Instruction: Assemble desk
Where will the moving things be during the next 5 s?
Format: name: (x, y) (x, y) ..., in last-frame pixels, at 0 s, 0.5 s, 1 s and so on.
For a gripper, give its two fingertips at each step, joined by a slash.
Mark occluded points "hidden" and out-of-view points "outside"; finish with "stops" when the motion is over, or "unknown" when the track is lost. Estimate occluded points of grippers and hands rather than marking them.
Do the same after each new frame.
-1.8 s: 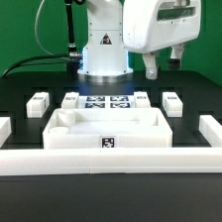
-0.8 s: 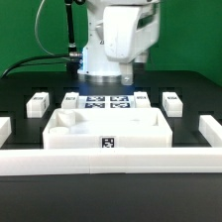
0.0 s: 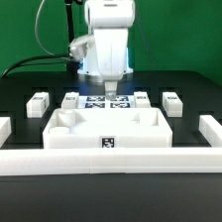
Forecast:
white square tabletop: (108, 131) (108, 131) (108, 132) (108, 132) (125, 135) (147, 138) (151, 139) stops
gripper: (110, 99)/(108, 90) (107, 122)/(106, 113) (106, 118)/(106, 116) (106, 118)/(106, 117) (116, 120)/(116, 119) (144, 125)/(144, 124) (144, 125)/(144, 124) (145, 129)/(143, 120) (145, 130)/(142, 119) (154, 109)/(157, 101) (165, 99)/(182, 93)

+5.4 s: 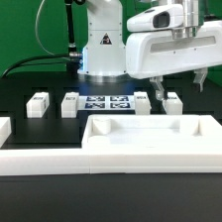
white desk leg: (172, 104) (172, 104) (172, 104) (172, 104) (172, 104) (172, 104) (173, 104) (175, 104) (177, 93) (180, 81) (183, 71)
gripper: (165, 98)/(192, 92) (169, 97)/(203, 93) (171, 96)/(204, 93) (167, 97)/(200, 94) (158, 95)/(189, 93) (160, 101)/(190, 100) (165, 104)/(187, 103) (170, 104)/(183, 104) (171, 90)/(185, 88) (173, 71)/(187, 69) (181, 43)/(197, 40)

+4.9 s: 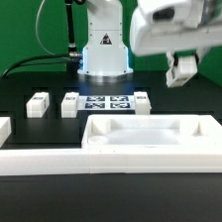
white desk leg: (181, 72) (188, 70) (194, 68) (200, 66) (203, 79) (206, 92) (209, 102) (211, 105) stops
gripper: (178, 57)/(194, 55) (184, 40)/(201, 38) (198, 23)/(217, 21) (187, 38)/(206, 36) (195, 55)/(214, 52) (197, 67)/(216, 64) (197, 77)/(216, 75) (202, 78)/(220, 76) (192, 80)/outside (190, 80)/outside (191, 73)/outside

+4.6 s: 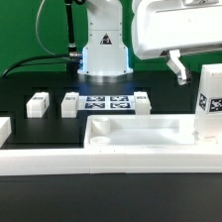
white desk leg: (211, 105) (211, 105) (211, 105) (210, 105) (208, 105) (206, 105) (205, 105) (208, 105) (212, 105) stops
gripper: (190, 80)/outside (192, 75)/outside (195, 82)/outside (193, 90)/outside (202, 88)/(220, 84) (195, 87)/(217, 85) (194, 85)/(213, 87) (209, 83)/(219, 85) (211, 83)/outside (202, 84)/outside (195, 88)/outside

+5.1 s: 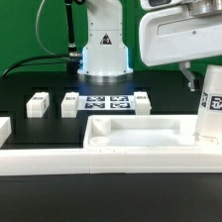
white desk leg: (212, 105) (210, 106) (209, 106) stops
gripper: (195, 88)/outside (201, 87)/outside (203, 88)/(213, 90) (200, 88)/(216, 91) (190, 88)/outside (188, 90)/outside (197, 88)/(218, 86) (197, 87)/(213, 88) (208, 87)/(217, 90) (191, 89)/outside (187, 88)/outside

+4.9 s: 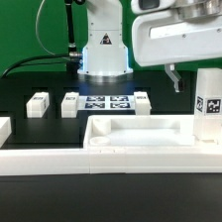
gripper: (186, 88)/outside (191, 89)/outside (198, 88)/(218, 86) (198, 87)/(214, 88) (201, 87)/(211, 90) (209, 86)/(214, 90) (196, 84)/outside (187, 91)/outside (195, 92)/outside (199, 91)/(216, 92) (207, 91)/(214, 94)

